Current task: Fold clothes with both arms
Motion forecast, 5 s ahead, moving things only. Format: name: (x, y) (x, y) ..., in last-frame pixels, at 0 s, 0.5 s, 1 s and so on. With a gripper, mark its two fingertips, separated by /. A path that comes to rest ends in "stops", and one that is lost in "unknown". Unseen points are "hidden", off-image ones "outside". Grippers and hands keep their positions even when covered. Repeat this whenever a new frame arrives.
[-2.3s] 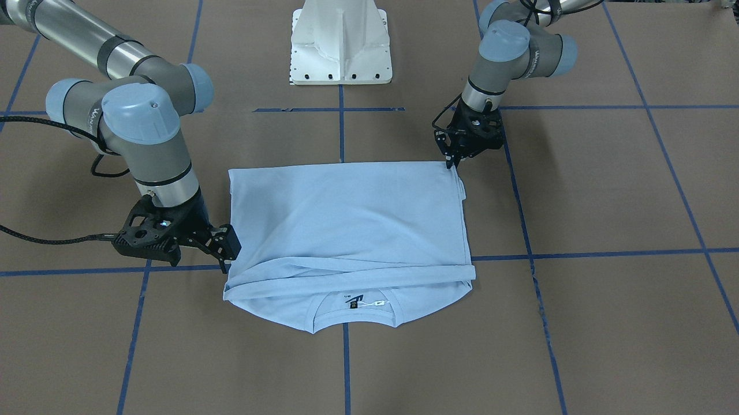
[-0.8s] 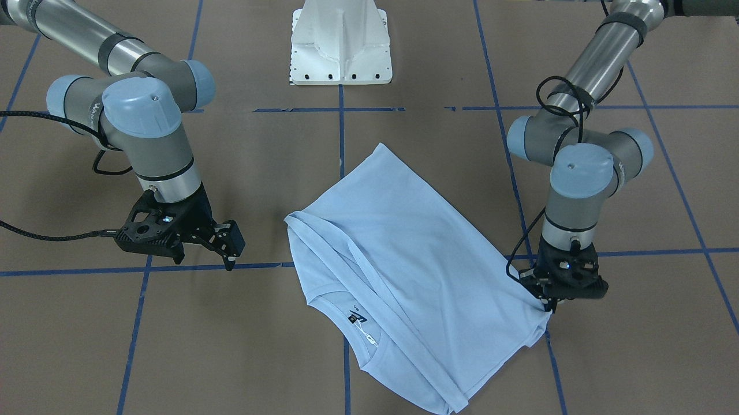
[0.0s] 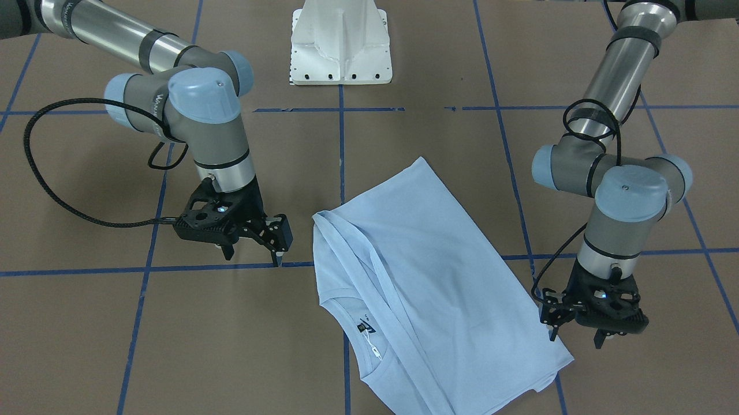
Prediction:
light blue T-shirt: (432, 294) (432, 294) (432, 294) (432, 294) (432, 294) (424, 293) (413, 292) (403, 291) (382, 276) (357, 254) (343, 241)
robot's left gripper: (592, 346)/(555, 340) (596, 336)/(544, 326) stops
robot's right gripper: (276, 263)/(231, 257) (319, 278)/(287, 268) (334, 275)/(308, 267) (335, 271)/(311, 263) (334, 269)/(310, 261) (331, 269)/(312, 262) (324, 266)/(323, 266) (304, 261)/(303, 261) (282, 193)/(282, 193) (272, 166)/(271, 165) (293, 152)/(267, 152)

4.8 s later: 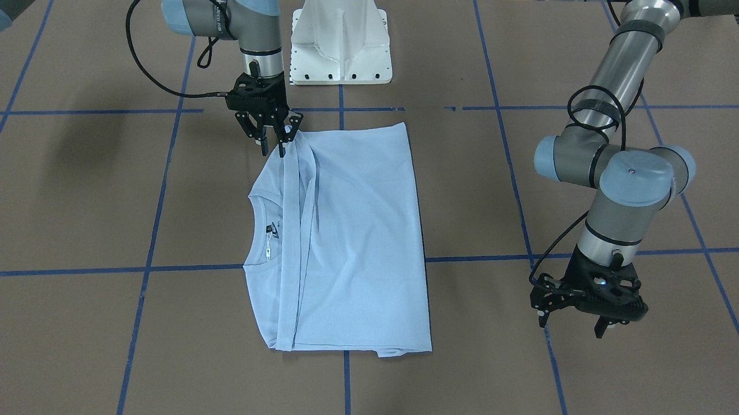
robot's right gripper: (281, 157)/(268, 156) (312, 153)/(276, 153) (320, 162)/(296, 163) (314, 166)/(300, 166) (308, 167)/(307, 167) (305, 169)/(305, 169) (272, 167)/(271, 167) (278, 164)/(262, 164) (288, 181)/(246, 182) (297, 219)/(253, 218) (288, 237)/(260, 237)

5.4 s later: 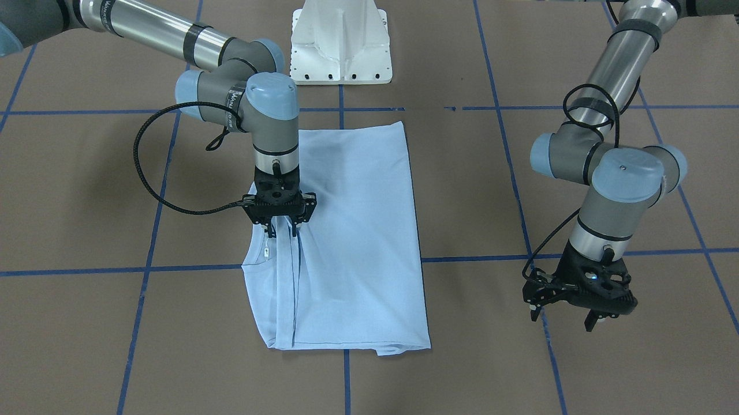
robot's left gripper: (584, 329)/(534, 319) (585, 328)/(535, 318) (584, 328)/(534, 318) (585, 328)/(535, 318) (583, 328)/(534, 318) (580, 327)/(531, 317) (570, 322)/(522, 311) (502, 255)/(462, 246) (448, 171)/(415, 164) (420, 146)/(400, 146) (410, 137)/(392, 137)
robot's right gripper: (293, 235)/(271, 236) (296, 232)/(276, 233) (297, 230)/(283, 231) (294, 230)/(289, 231) (279, 233)/(279, 233) (258, 229)/(258, 229) (272, 230)/(243, 231) (266, 207)/(227, 210) (252, 158)/(221, 157) (256, 152)/(227, 149) (257, 152)/(228, 149)

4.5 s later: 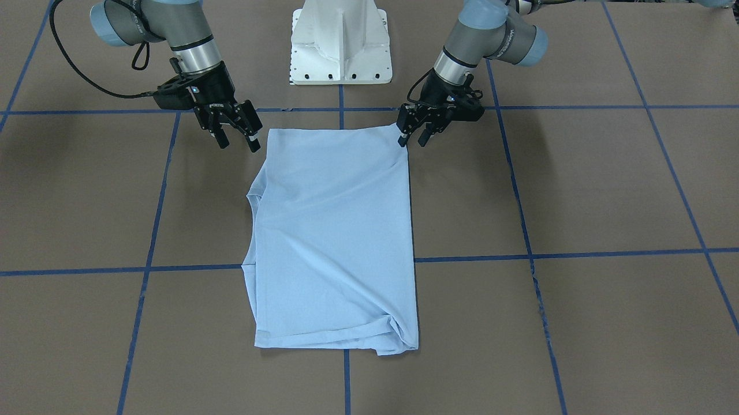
robot's left gripper: (420, 146)/(400, 146) (410, 137)/(392, 137) (405, 134)/(388, 134) (401, 133)/(386, 133) (395, 132)/(386, 132) (389, 130)/(388, 130) stops
robot's right gripper: (256, 152)/(227, 149) (257, 152)/(228, 149) (257, 152)/(228, 149) (257, 152)/(228, 149) (258, 152)/(229, 149) (276, 149)/(254, 143) (286, 146)/(265, 139) (294, 150)/(273, 141) (288, 156)/(266, 146) (286, 158)/(263, 149) (284, 162)/(262, 153)

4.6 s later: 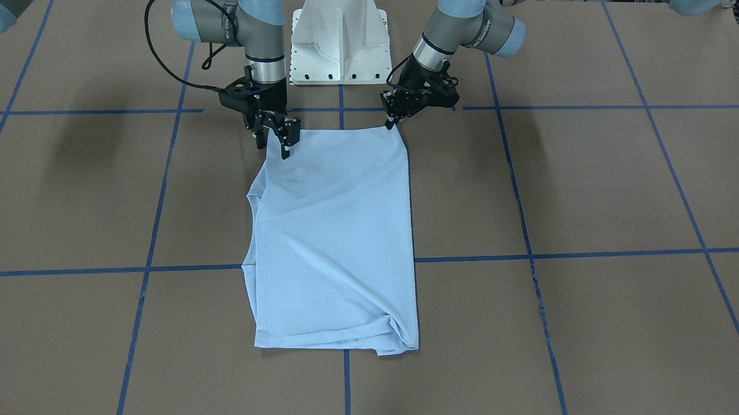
light blue T-shirt: (333, 239) (333, 239) (333, 239) (334, 234) (340, 203) (346, 172) (351, 146) (351, 166) (351, 187) (351, 207) (352, 220)
robot's left gripper: (388, 129)/(388, 129) (388, 129)/(387, 129) (388, 128)/(387, 128) (386, 126)/(385, 126) (384, 108)/(383, 108) (391, 62)/(390, 61) (400, 30)/(399, 30) (387, 70)/(386, 70) (391, 150)/(390, 150) (399, 234)/(398, 234) (410, 285)/(408, 286)
robot's right gripper: (285, 159)/(263, 150) (284, 163)/(264, 155) (278, 162)/(274, 161) (280, 162)/(280, 162) (285, 152)/(285, 152) (277, 114)/(277, 114) (274, 74)/(274, 74) (284, 110)/(284, 110) (290, 166)/(289, 166) (288, 207)/(288, 207) (284, 233)/(283, 232)

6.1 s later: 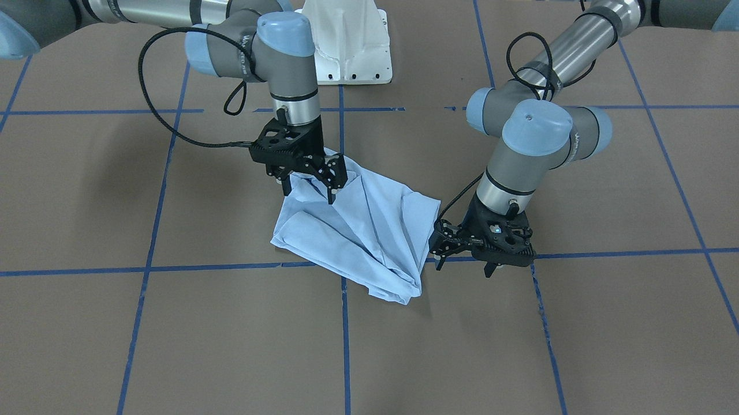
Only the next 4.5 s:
robot's right gripper: (331, 202)/(290, 195) (361, 187)/(322, 180) (360, 190)/(329, 185) (362, 185)/(331, 177) (361, 181)/(333, 170) (359, 180)/(333, 169) (352, 181)/(333, 172) (338, 179)/(338, 179) (325, 196)/(325, 196) (288, 237)/(288, 237)

